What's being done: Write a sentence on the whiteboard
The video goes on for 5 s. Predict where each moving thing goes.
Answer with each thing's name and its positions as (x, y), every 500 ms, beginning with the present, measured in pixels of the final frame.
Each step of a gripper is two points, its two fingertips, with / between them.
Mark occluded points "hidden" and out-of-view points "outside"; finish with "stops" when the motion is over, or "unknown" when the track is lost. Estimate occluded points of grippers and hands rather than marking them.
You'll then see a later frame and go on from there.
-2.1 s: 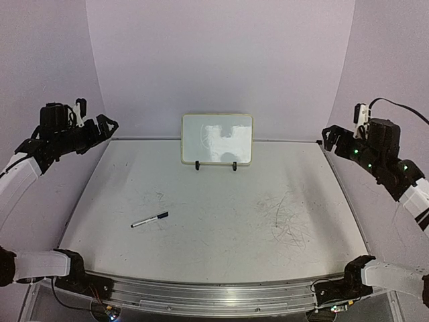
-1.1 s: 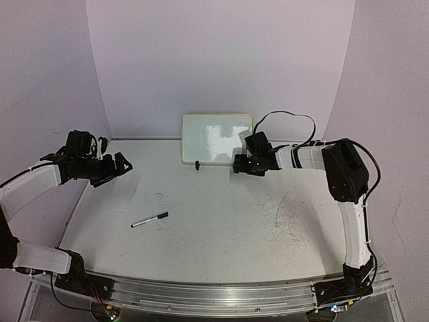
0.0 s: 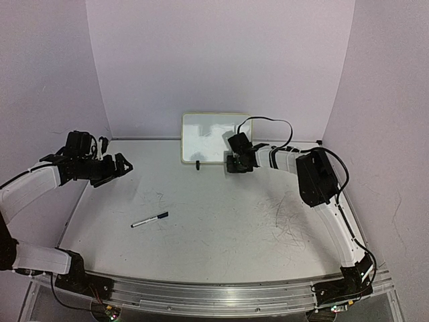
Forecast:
yellow-framed whiteboard: (217, 138) (229, 152) (252, 184) (245, 191) stops
white marker pen: (147, 220) (147, 220) (147, 220) (147, 220) (147, 220) (145, 221) (146, 223) (150, 216) (163, 177) (202, 178) (205, 186)
black marker cap: (163, 215) (163, 215) (163, 215) (163, 215) (162, 215) (159, 214) (157, 214) (156, 203) (163, 156) (202, 155) (206, 162)
robot's left gripper: (112, 176)/(132, 168) (114, 176)/(133, 168) (125, 177)/(145, 171) (136, 192)/(156, 188) (138, 202)/(157, 201) (156, 210)/(167, 215) (154, 214)/(164, 218) (153, 211)/(155, 212) (161, 154)/(163, 153) (202, 157)/(204, 157) (204, 158)/(206, 158)
robot's right gripper: (234, 167)/(237, 167) (247, 178)/(250, 177) (272, 216)/(275, 215) (268, 220)/(271, 220) (265, 218)/(281, 217) (281, 199)/(297, 200) (280, 202)/(298, 202) (272, 196)/(289, 195) (227, 185)/(241, 184) (192, 185)/(200, 184) (195, 182)/(196, 182)

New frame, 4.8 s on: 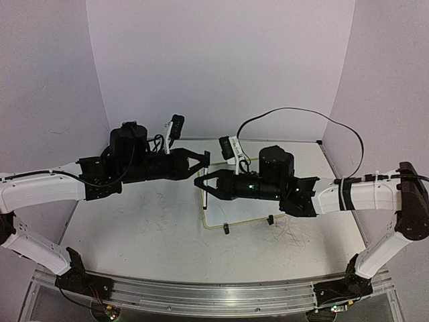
white marker pen: (206, 182) (206, 191) (212, 206) (240, 186) (247, 184) (238, 198) (222, 202) (217, 204) (221, 190) (233, 162) (244, 141)
black marker cap: (207, 159) (199, 163) (158, 134) (169, 201) (168, 217) stops
robot's left gripper: (205, 160)/(207, 160) (200, 163)/(202, 162) (157, 137)/(160, 136) (162, 204)/(165, 204) (165, 217)/(170, 218) (162, 193)/(183, 193) (201, 185)/(214, 182) (212, 197)/(218, 195) (213, 195)/(215, 195) (230, 145)/(231, 144) (241, 137)/(242, 135)
robot's right gripper: (195, 182)/(197, 182) (196, 192)/(197, 192) (203, 206)/(205, 206) (233, 186)/(235, 185) (239, 185)/(241, 184) (234, 192)/(236, 191) (213, 207)/(214, 205) (210, 209)/(211, 207) (208, 212)/(216, 202) (257, 175)/(263, 175) (259, 145)/(254, 149)

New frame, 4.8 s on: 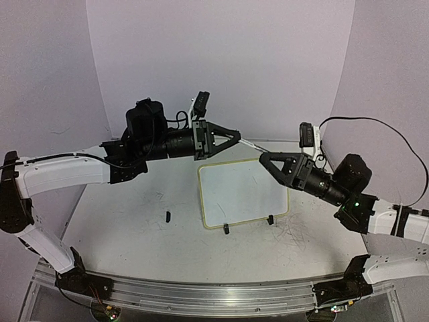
white marker pen: (243, 142) (245, 140) (247, 139) (244, 135) (243, 137) (243, 138) (242, 142) (265, 155) (275, 164) (270, 168) (265, 173)
robot's left gripper: (239, 137)/(239, 136) (243, 137)/(244, 136) (244, 136)/(245, 135) (243, 132)/(243, 131) (242, 136)/(242, 135) (240, 134)/(241, 133) (240, 134)/(241, 133) (195, 168)/(205, 156) (178, 173)/(194, 171) (166, 161)/(185, 161) (178, 172)/(191, 173)
robot's right gripper: (263, 156)/(260, 159) (255, 143)/(252, 146) (251, 139)/(249, 141) (248, 136)/(247, 137) (248, 135)/(247, 137) (245, 136)/(244, 138) (245, 137)/(244, 138) (261, 157)/(262, 157) (265, 178)/(266, 177) (267, 169)/(269, 169) (260, 174)/(262, 173)

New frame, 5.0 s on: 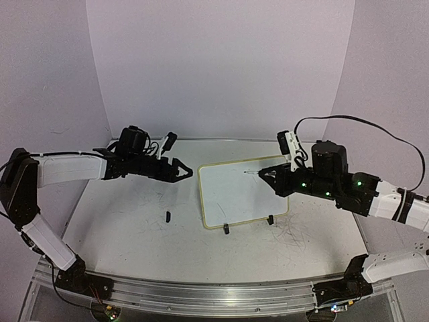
white marker pen: (265, 173) (254, 175) (242, 178) (232, 180) (227, 178) (224, 176) (222, 174) stops
robot's left gripper: (178, 172)/(191, 173) (184, 177)/(194, 178) (188, 180)/(194, 180) (196, 173)/(200, 173) (200, 171)/(201, 171) stops
robot's right gripper: (260, 174)/(262, 173) (245, 179)/(247, 178) (239, 181)/(241, 180) (229, 180)/(230, 179) (223, 178)/(225, 177) (219, 177)/(221, 175) (216, 176)/(218, 175) stops

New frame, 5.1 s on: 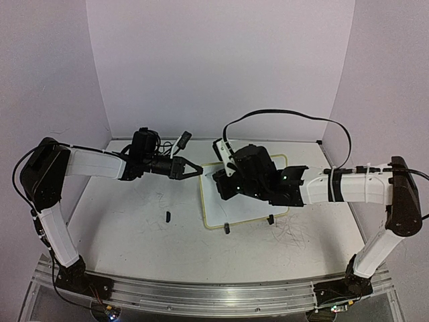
robot's right gripper: (215, 176)/(217, 175) (213, 185)/(216, 183) (213, 185)/(216, 184) (216, 179)/(218, 178) (215, 175)/(217, 174) (215, 175)/(217, 174) (215, 177)/(217, 176) (216, 177)/(218, 176) (217, 181)/(219, 180) (218, 184)/(220, 183) (218, 181)/(221, 180)

